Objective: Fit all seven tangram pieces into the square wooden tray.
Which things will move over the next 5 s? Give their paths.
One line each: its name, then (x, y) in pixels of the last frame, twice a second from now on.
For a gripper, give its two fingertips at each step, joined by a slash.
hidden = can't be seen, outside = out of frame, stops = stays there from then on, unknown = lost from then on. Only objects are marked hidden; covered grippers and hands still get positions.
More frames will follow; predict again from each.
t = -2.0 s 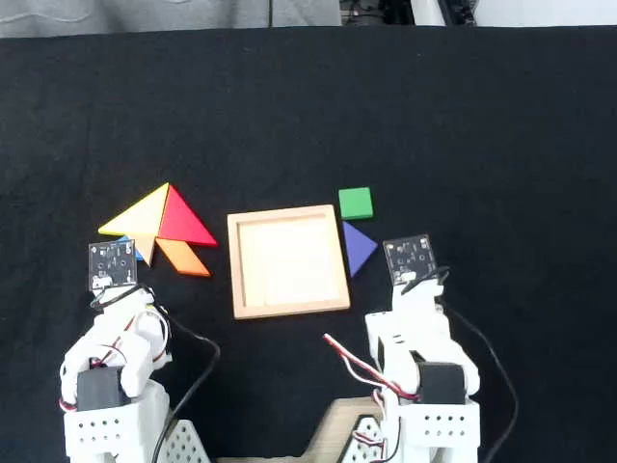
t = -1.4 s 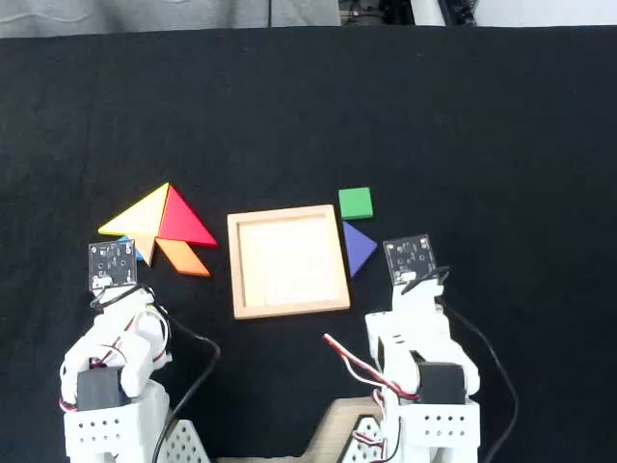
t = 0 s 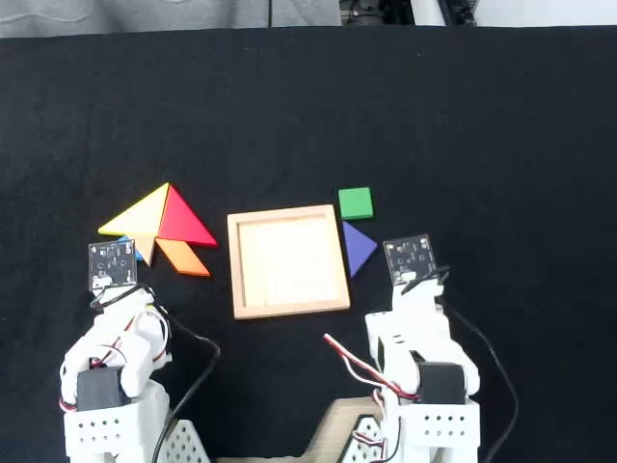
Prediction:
left gripper: (125, 311)/(133, 311) (127, 310)/(134, 310) (130, 280)/(138, 279) (134, 230)/(143, 228) (137, 241)/(147, 241) (144, 222)/(152, 220) (134, 200)/(151, 203) (125, 197)/(148, 213) (121, 198)/(151, 218) (118, 200)/(154, 223) (117, 203)/(153, 227)
right gripper: (390, 314)/(399, 313) (390, 314)/(399, 313) (362, 273)/(370, 270) (314, 204)/(322, 200) (324, 199)/(357, 180) (340, 201)/(372, 188) (353, 187)/(388, 193) stops

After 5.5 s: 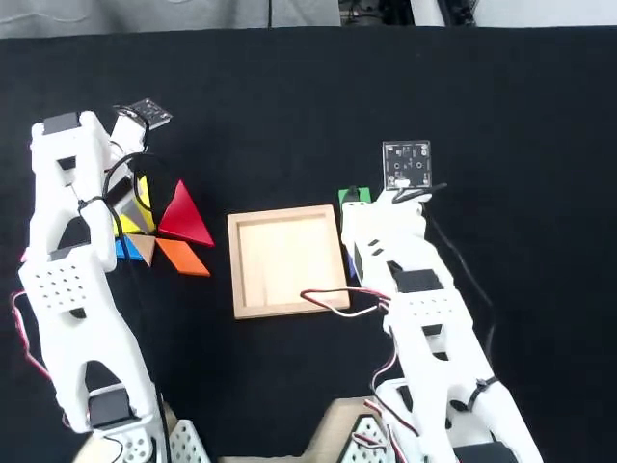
large yellow triangle: (132, 212) (128, 194) (136, 181) (137, 181) (135, 180) (136, 180) (140, 174) (140, 175) (161, 174) (198, 182) (198, 183)
left gripper: (116, 205)/(151, 231) (111, 190)/(140, 208) (111, 183)/(145, 193) (109, 180)/(164, 178) (108, 191)/(163, 193) (110, 187)/(165, 193) (119, 170)/(154, 185) (121, 170)/(149, 185) (141, 171)/(164, 182) (156, 187)/(179, 195) (163, 198)/(207, 193)

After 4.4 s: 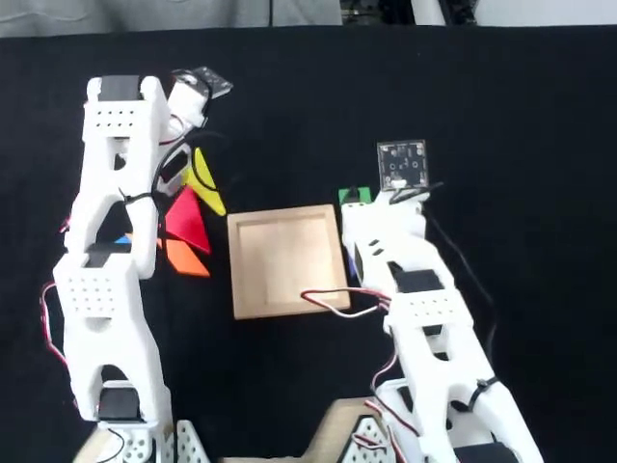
large yellow triangle: (198, 181) (198, 183) (199, 183) (201, 181) (205, 180) (209, 178) (212, 178) (215, 177) (217, 178) (219, 182) (222, 173)
left gripper: (154, 185)/(174, 196) (162, 196)/(202, 194) (165, 197)/(212, 187) (169, 193)/(212, 181) (176, 189)/(214, 180) (183, 185)/(216, 178) (194, 181)/(218, 177) (204, 177)/(221, 175) (210, 177)/(223, 176) (212, 184)/(225, 183) (215, 177)/(228, 176)

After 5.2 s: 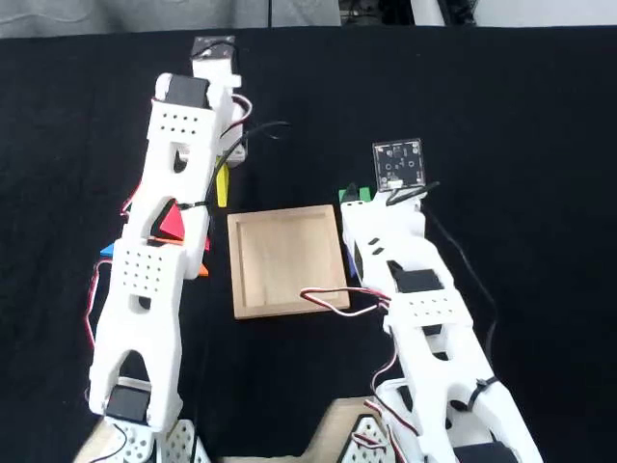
large yellow triangle: (223, 165) (231, 202) (239, 239) (249, 252) (247, 267) (244, 264) (243, 266) (244, 268) (250, 268) (264, 266) (263, 270)
left gripper: (216, 169)/(229, 169) (224, 206)/(238, 207) (233, 242)/(247, 244) (243, 256)/(257, 253) (239, 267)/(255, 264) (236, 265)/(254, 263) (233, 267)/(254, 265) (228, 274)/(265, 270) (242, 269)/(280, 264) (255, 269)/(297, 263) (267, 265)/(304, 262)
right gripper: (352, 183)/(385, 187) (352, 183)/(385, 187) (352, 183)/(385, 187) (375, 179)/(409, 185) (383, 176)/(416, 183) stops

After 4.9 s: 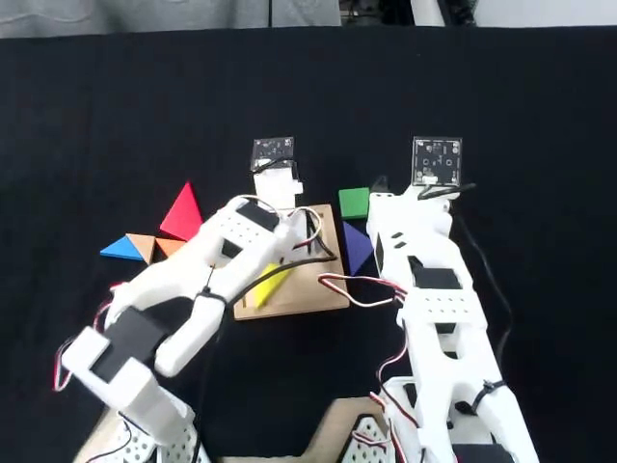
large yellow triangle: (264, 267) (256, 282) stops
left gripper: (269, 267)/(305, 263) (260, 257)/(301, 258) (186, 226)/(237, 213) (157, 235)/(214, 216) (155, 237)/(209, 218) (156, 237)/(204, 220) (157, 237)/(200, 222) (152, 237)/(196, 223) (140, 232)/(190, 223) (139, 221)/(191, 220) (147, 215)/(200, 216)

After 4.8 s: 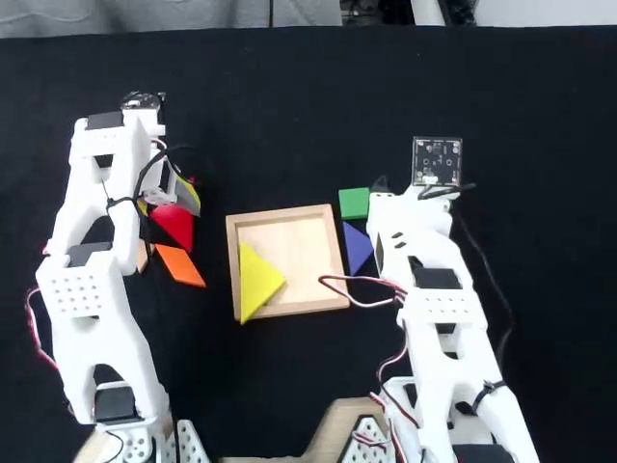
large red triangle: (178, 215) (179, 215) (180, 213) (186, 214) (211, 221) (232, 225) (229, 231) (226, 237) (241, 260) (265, 291) (287, 319)
left gripper: (147, 215)/(200, 215) (148, 216)/(201, 219) (148, 214)/(194, 214) (154, 214)/(193, 215) (182, 218)/(219, 224) (209, 219)/(244, 228) (212, 224)/(240, 231) (216, 229)/(236, 234) (232, 251)/(246, 258) (255, 281)/(261, 293) (277, 309)/(276, 325)
right gripper: (383, 176)/(416, 183) (379, 176)/(413, 183) (379, 176)/(413, 183) (379, 176)/(413, 183) (379, 176)/(413, 183) (379, 176)/(413, 183) (379, 176)/(413, 183) (379, 176)/(413, 183) (390, 175)/(423, 184) (407, 174)/(440, 185) (425, 173)/(457, 186)

